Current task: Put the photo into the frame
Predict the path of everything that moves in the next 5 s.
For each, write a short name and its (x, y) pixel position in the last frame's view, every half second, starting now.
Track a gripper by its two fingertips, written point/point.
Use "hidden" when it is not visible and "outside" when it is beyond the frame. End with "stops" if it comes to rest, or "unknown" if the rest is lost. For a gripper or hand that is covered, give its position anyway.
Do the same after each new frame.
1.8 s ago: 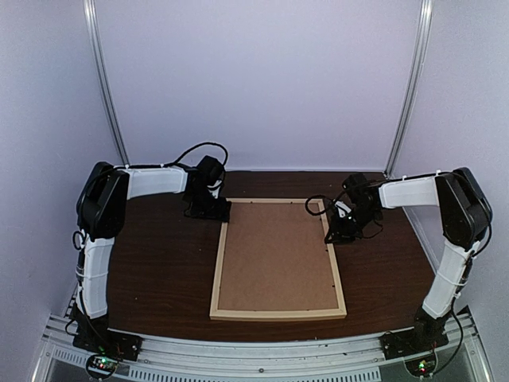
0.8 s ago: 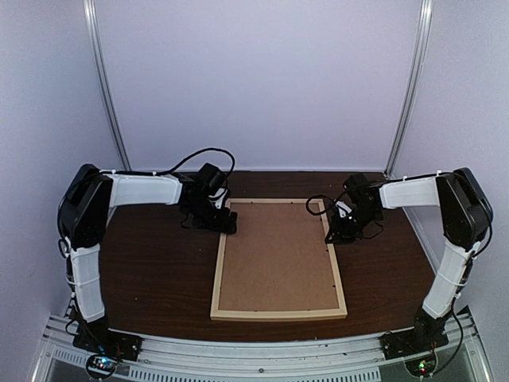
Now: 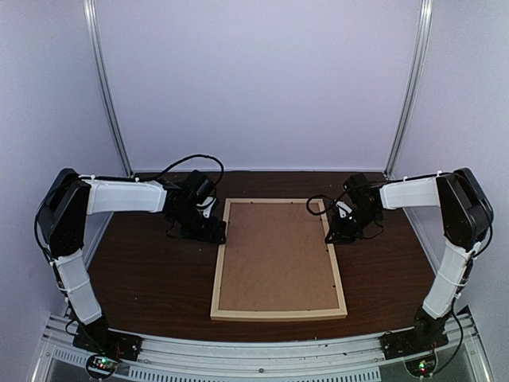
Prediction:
robot's left gripper: (201, 238)/(225, 242) (199, 246)/(223, 250) (202, 248)/(226, 252) (215, 251)/(238, 256) (199, 259)/(225, 265) (191, 276)/(218, 284) (193, 278)/(219, 286) (200, 279)/(226, 287) (206, 278)/(233, 287) (200, 264)/(227, 274) (191, 245)/(218, 252)
robot's right gripper: (327, 242)/(331, 243) (327, 242)/(331, 243) (327, 242)/(331, 243) (327, 242)/(331, 243) (327, 242)/(331, 243) (327, 242)/(332, 243) (327, 242)/(332, 243) (327, 240)/(332, 241) (328, 240)/(332, 241) (328, 236)/(342, 238) (330, 259)/(342, 259)

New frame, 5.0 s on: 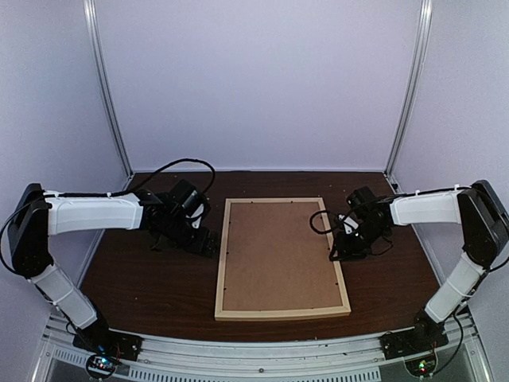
wooden picture frame: (279, 255) (270, 254) (262, 254) (262, 254) (261, 254) (261, 256) (269, 260) (272, 259) stops
robot's left gripper: (190, 245)/(217, 251) (186, 226)/(211, 230) (199, 211)/(220, 222) (205, 201)/(220, 210) (213, 210)/(216, 212) (194, 231)/(196, 231) (194, 250)/(199, 250) (185, 254)/(205, 256) (184, 229)/(204, 229) (185, 232)/(206, 233) (188, 232)/(209, 233)
robot's right gripper: (330, 259)/(341, 259) (329, 253)/(333, 252) (310, 237)/(315, 235) (316, 229)/(326, 225) (334, 246)/(352, 247) (325, 261)/(345, 265) (331, 251)/(348, 253) (329, 235)/(348, 235) (334, 245)/(348, 245) stops

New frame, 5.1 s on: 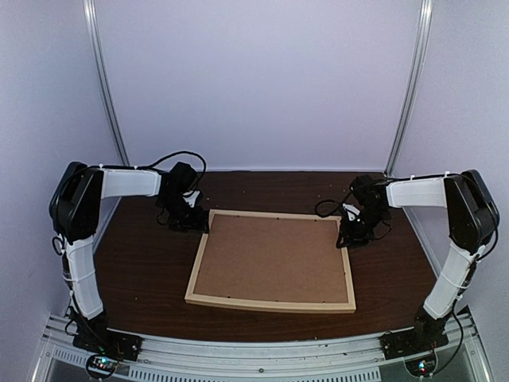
robot's left gripper: (188, 232)/(209, 233) (189, 232)/(210, 234) (203, 241)/(224, 243) (190, 244)/(212, 247) (170, 263)/(197, 268) (168, 264)/(194, 269) (169, 267)/(195, 272) (171, 269)/(197, 273) (167, 261)/(194, 266) (168, 265)/(195, 270) (170, 266)/(196, 270)

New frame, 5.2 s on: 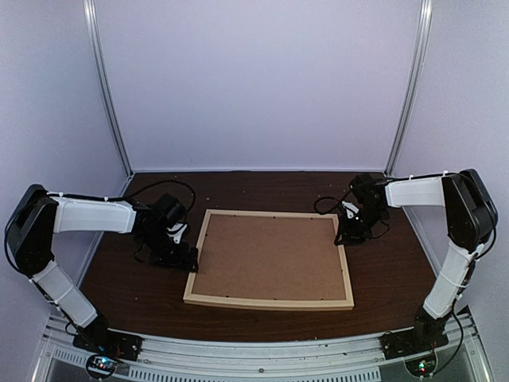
robot's left gripper: (172, 267)/(198, 271) (180, 268)/(206, 273) (183, 246)/(204, 248) (194, 244)/(205, 244) (199, 244)/(204, 244) (199, 245)/(204, 244) (196, 255)/(201, 254) stops
robot's right gripper: (335, 244)/(342, 244) (335, 243)/(342, 244) (335, 243)/(342, 244) (335, 243)/(343, 244) (333, 243)/(347, 244) (336, 236)/(352, 237) (342, 236)/(358, 235) (340, 238)/(356, 236) (336, 237)/(351, 236) stops

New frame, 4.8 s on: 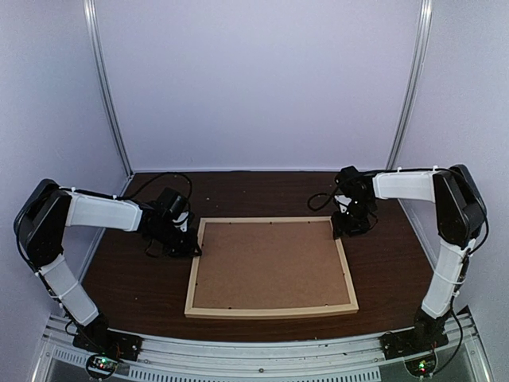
robot's right gripper: (333, 238)/(348, 236) (332, 238)/(348, 236) (322, 238)/(338, 237) (323, 234)/(342, 232) (339, 257)/(359, 254) (345, 274)/(365, 271) (345, 274)/(364, 272) (343, 275)/(362, 272) (331, 276)/(349, 274) (330, 275)/(350, 273) (334, 264)/(351, 265)

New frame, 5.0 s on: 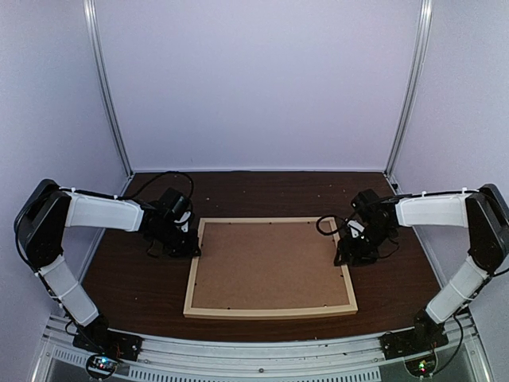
wooden picture frame: (269, 263) (269, 263) (268, 263) (266, 259) (263, 254) (261, 252) (260, 253) (259, 252) (260, 251) (259, 251) (261, 245)
robot's left gripper: (195, 255)/(200, 254) (195, 255)/(200, 254) (190, 255)/(202, 255) (183, 236)/(206, 238) (229, 240)/(246, 260) (273, 273)/(277, 306) (286, 278)/(284, 308) (289, 280)/(287, 301) (287, 279)/(286, 295) (284, 281)/(283, 295) (283, 274)/(282, 287)
robot's right gripper: (335, 264)/(352, 265) (336, 264)/(345, 265) (339, 263)/(345, 264) (334, 253)/(339, 254) (328, 242)/(332, 243) (328, 241)/(333, 241) (329, 243)/(334, 244) (329, 242)/(334, 242) (329, 241)/(334, 241) (329, 246)/(333, 247) (328, 233)/(339, 235)

